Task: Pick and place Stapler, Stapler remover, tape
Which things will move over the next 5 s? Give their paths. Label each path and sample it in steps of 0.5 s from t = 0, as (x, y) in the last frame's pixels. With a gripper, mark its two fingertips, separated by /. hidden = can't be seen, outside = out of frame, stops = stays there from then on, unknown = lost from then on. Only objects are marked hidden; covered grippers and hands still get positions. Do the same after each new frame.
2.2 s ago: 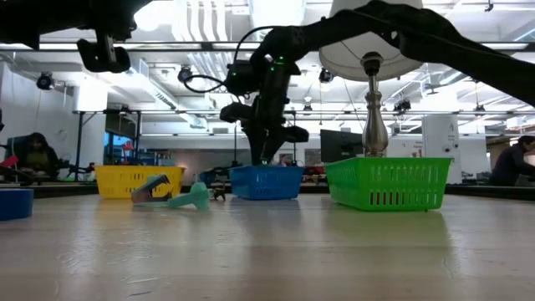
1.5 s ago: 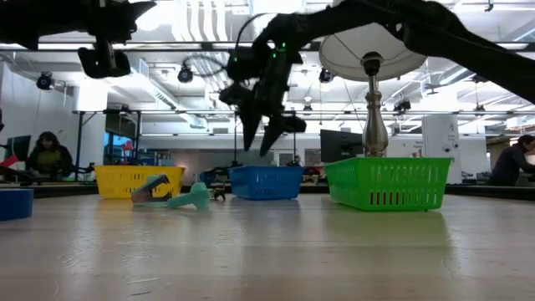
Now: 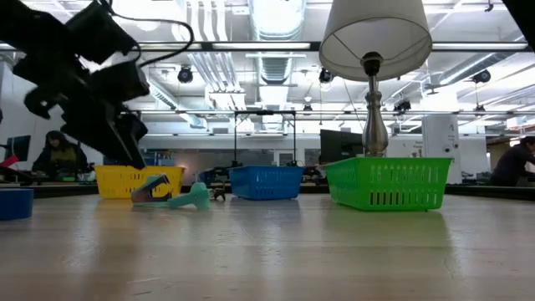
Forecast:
teal and grey stapler: (152, 191) (152, 191) (152, 189) (151, 175) (146, 149) (141, 155) (135, 179) hidden hidden hidden hidden
robot's left gripper: (141, 166)/(129, 162) (147, 189)/(136, 189) (151, 188)/(149, 187) (148, 175)/(147, 174) (151, 125)/(153, 124) (141, 144)/(145, 143) (138, 177)/(143, 176) (147, 179)/(157, 176) (169, 147)/(182, 139) (192, 114)/(193, 98) (192, 167)/(196, 158)

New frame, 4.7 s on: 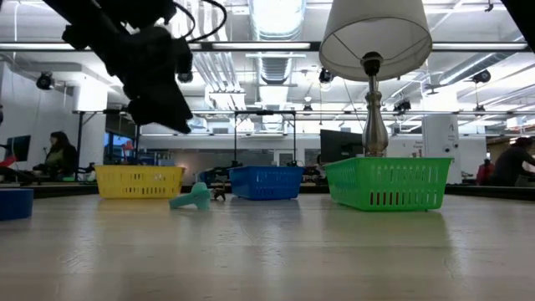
mint green stapler: (191, 197) (191, 197) (193, 197) (199, 185) (182, 159) (149, 145) hidden hidden hidden hidden hidden
robot's left gripper: (188, 133)/(191, 120) (193, 184)/(197, 177) (202, 189)/(203, 186) (205, 183)/(205, 183) (180, 133)/(180, 133) (147, 138)/(147, 138) (135, 159)/(135, 159) (131, 168)/(132, 169) (130, 165)/(134, 167) (187, 119)/(192, 114) (196, 156)/(202, 153)

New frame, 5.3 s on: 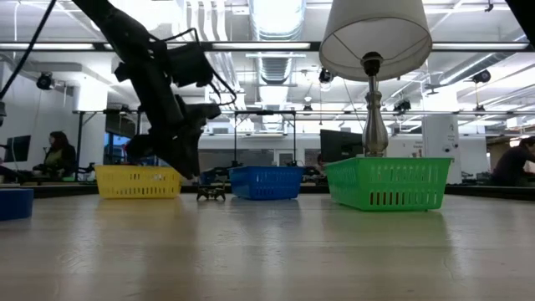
robot's left gripper: (190, 178)/(197, 175) (198, 179)/(204, 175) (200, 183)/(206, 180) (202, 187)/(204, 187) (199, 165)/(200, 165) (153, 137)/(154, 137) (129, 163)/(130, 163) (125, 163)/(134, 162) (142, 111)/(144, 94) (30, 153)/(2, 136) (21, 193)/outside

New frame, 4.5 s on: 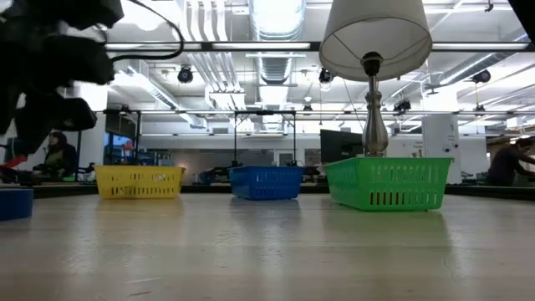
blue tape roll: (10, 204) (11, 204) (29, 188) (73, 149) (117, 110) (146, 78) (152, 59) (155, 48) stops
robot's left gripper: (30, 153)/(2, 136) (21, 193)/outside (34, 214)/(17, 211) (97, 172)/(93, 169) (145, 120)/(143, 116) (165, 76)/(166, 73) (165, 63)/(166, 60) (164, 61)/(164, 58) stops
robot's right gripper: outside outside outside outside outside outside outside/(179, 35) (163, 21)/(186, 52) (164, 24)/(183, 50) (166, 27)/(179, 45) (167, 28)/(177, 42)

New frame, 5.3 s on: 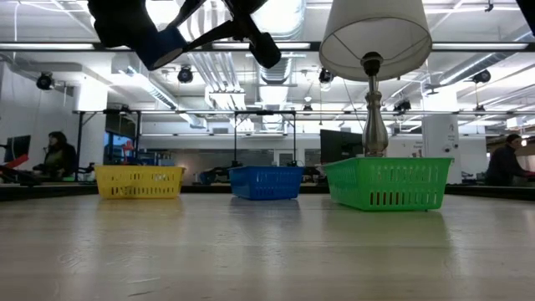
blue tape roll: (160, 48) (237, 77) (315, 63) (352, 74) (370, 136) (374, 157) (370, 158) (365, 156) (373, 165) hidden hidden
robot's left gripper: (164, 61)/(166, 52) (172, 37)/(175, 15) (182, 19)/outside (190, 10)/outside (195, 2)/outside (195, 2)/outside (194, 3)/outside (193, 6)/outside (192, 7)/outside (192, 7)/outside (164, 40)/(161, 15)
robot's right gripper: (169, 30)/(179, 44) (232, 59)/(244, 70) (317, 42)/(327, 50) (356, 57)/(365, 66) (364, 117)/(374, 126) (367, 142)/(378, 152) (367, 151)/(378, 161) (362, 150)/(375, 161) (369, 153)/(383, 164) (381, 156)/(402, 171) (340, 62)/(350, 84)

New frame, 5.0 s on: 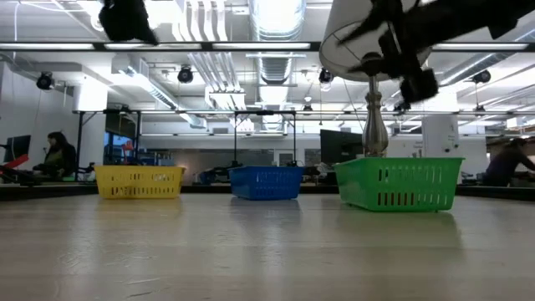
red tape roll: hidden hidden hidden hidden hidden (105, 76) (126, 69) (146, 61) (215, 63) (284, 65) (339, 67)
robot's left gripper: (159, 44)/(153, 18) (25, 122)/outside outside outside outside (144, 85)/(143, 80) (166, 73)/(166, 68) (156, 76)/(156, 72) (158, 72)/(158, 67) (167, 40)/(167, 22) (171, 20)/outside
robot's right gripper: (337, 53)/(346, 76) outside/(309, 25) (284, 12)/(291, 36) (281, 10)/(288, 33) (281, 8)/(288, 32) outside/(297, 5) (186, 1)/(199, 47) (133, 19)/(149, 66) (147, 35)/(155, 56) (191, 33)/(202, 52) (358, 56)/(370, 66)

